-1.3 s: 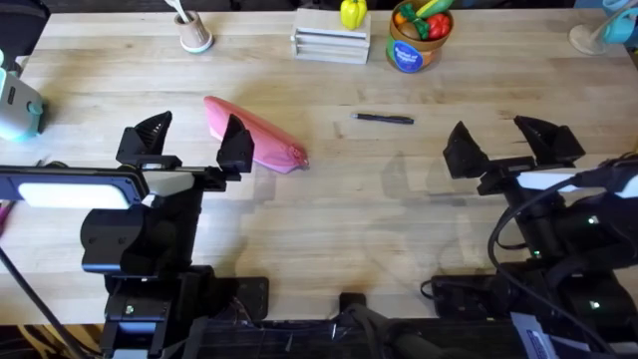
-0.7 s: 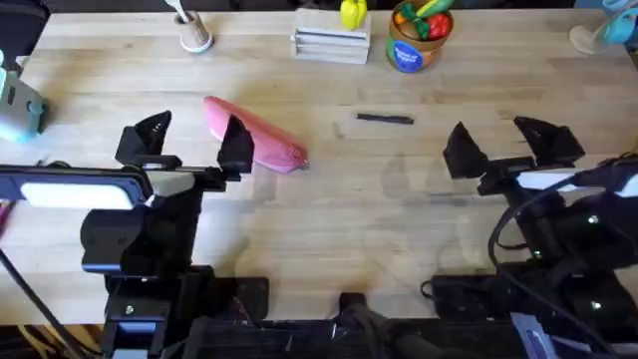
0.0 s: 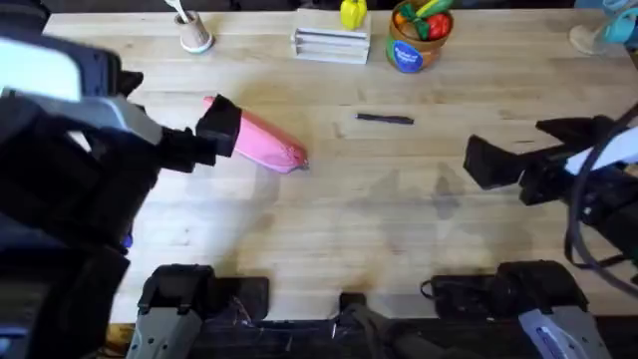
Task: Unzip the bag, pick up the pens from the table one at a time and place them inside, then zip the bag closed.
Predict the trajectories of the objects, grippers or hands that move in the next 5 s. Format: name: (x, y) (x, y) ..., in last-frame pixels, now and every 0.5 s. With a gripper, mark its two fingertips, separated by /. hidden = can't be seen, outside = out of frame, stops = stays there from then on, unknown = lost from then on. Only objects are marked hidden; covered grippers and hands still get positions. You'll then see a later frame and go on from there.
robot's left gripper: (146, 75)/(218, 93) (168, 44)/(223, 85) (205, 51)/(231, 102) (196, 60)/(210, 110) (213, 75)/(219, 121) (224, 91)/(225, 135) (225, 100)/(226, 128) (224, 113)/(224, 113) stops
robot's right gripper: (477, 134)/(539, 122) (497, 108)/(565, 93) (491, 107)/(556, 92) (490, 111)/(554, 97) (490, 113)/(554, 99) (490, 113)/(554, 99) (490, 113)/(554, 99) (460, 114)/(508, 98) (364, 152)/(392, 128) (326, 161)/(355, 148) (282, 171)/(307, 152)

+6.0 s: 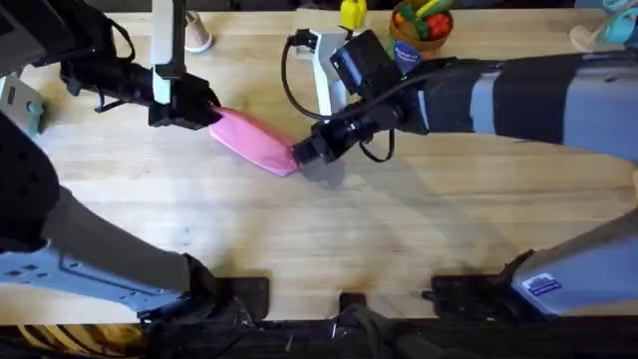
pink zippered pencil bag: (255, 140) (260, 140) (268, 133) (268, 132) (265, 131) stops
robot's left gripper: (224, 112)/(224, 112) (227, 113)/(227, 114) (233, 111)/(233, 112) (231, 111)/(231, 112) (230, 112)/(230, 112) (227, 111)/(227, 111) (227, 111)/(227, 112) (227, 112)/(227, 112) (227, 111)/(227, 113) (226, 90)/(227, 134) (211, 78)/(215, 127)
robot's right gripper: (297, 156)/(298, 155) (304, 154)/(305, 154) (325, 125)/(325, 125) (330, 123)/(330, 123) (308, 117)/(308, 117) (269, 91)/(269, 91) (221, 88)/(221, 88) (217, 96)/(234, 91) (259, 68)/(294, 46) (252, 72)/(274, 54) (264, 98)/(264, 98)

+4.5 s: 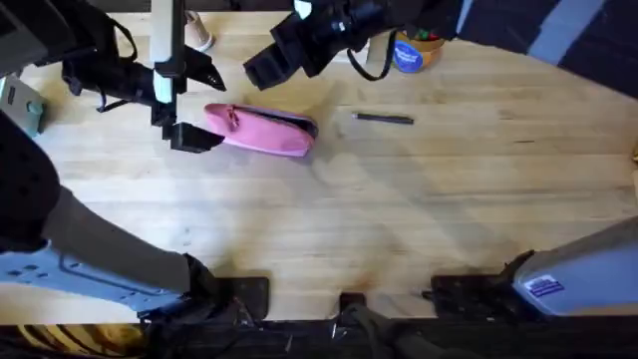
black pen: (383, 119) (383, 119) (383, 119) (383, 119) (383, 119) (383, 119) (383, 119) (383, 119) (383, 119) (380, 116) (364, 100)
robot's left gripper: (226, 90)/(227, 134) (211, 78)/(215, 127) stops
robot's right gripper: (252, 72)/(274, 54) (264, 98)/(264, 98) (266, 105)/(266, 104) (257, 142)/(258, 141) (236, 153)/(261, 122) (252, 124)/(281, 93) (324, 95)/(358, 70) (370, 99)/(400, 64) (381, 134)/(407, 102) (373, 140)/(393, 118) (381, 125)/(381, 125)

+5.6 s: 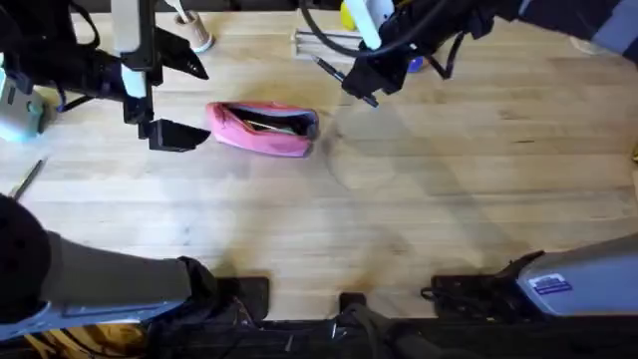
black pen: (345, 82) (319, 95) (294, 108) (273, 119) hidden hidden hidden hidden hidden hidden hidden
robot's left gripper: (209, 78)/(213, 129) (209, 78)/(213, 129) (209, 78)/(213, 129) (209, 78)/(213, 129) (209, 78)/(213, 129) (188, 86)/(193, 135) (191, 95)/(194, 140) (185, 90)/(193, 135) (177, 83)/(192, 128) stops
robot's right gripper: (346, 83)/(347, 82) (298, 114)/(298, 114) (279, 121)/(279, 121) (274, 132)/(277, 117) (269, 143)/(280, 105) (232, 78)/(277, 66) (190, 95)/(248, 100) (188, 139)/(244, 141) (189, 104)/(240, 119) (217, 101)/(237, 107) (223, 104)/(228, 105)

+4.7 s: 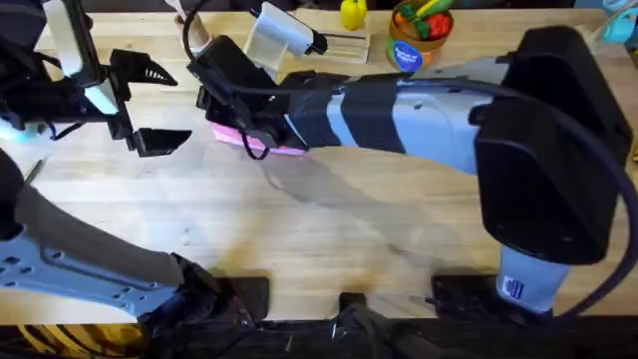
pink zippered pencil bag: (262, 128) (262, 128) (263, 128) (268, 128) (280, 126) (282, 126) (283, 126) (283, 127) (285, 122) (287, 118) (288, 118)
robot's left gripper: (177, 83)/(192, 127) (177, 83)/(192, 127) (178, 85)/(193, 129) (204, 81)/(214, 126) (245, 84)/(247, 130) (250, 86)/(251, 132) (253, 94)/(253, 124) (253, 108)/(253, 108) (257, 107)/(257, 107) stops
robot's right gripper: (220, 101)/(234, 106) (222, 104)/(227, 105) (223, 109)/(224, 109) (230, 105)/(230, 105) (245, 94)/(245, 94) (247, 93)/(247, 93) (249, 95)/(249, 95) (258, 103)/(258, 103) (303, 95)/(303, 95) (349, 89)/(350, 89) (358, 108)/(359, 108)

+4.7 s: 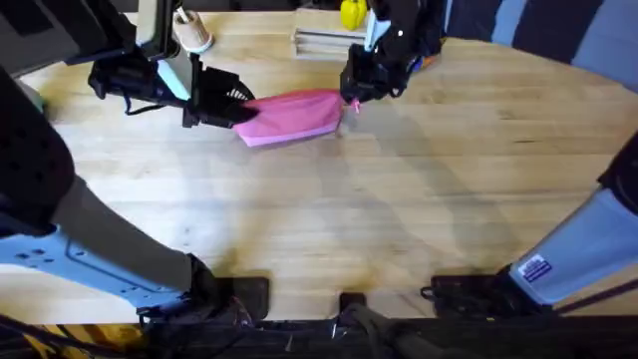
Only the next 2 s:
robot's left gripper: (258, 107)/(258, 107) (259, 108)/(259, 108) (253, 110)/(253, 110) (254, 84)/(255, 130) (222, 51)/(228, 100)
robot's right gripper: (355, 97)/(355, 97) (358, 104)/(363, 104) (367, 66)/(413, 73) (387, 22)/(443, 26) (438, 0)/outside

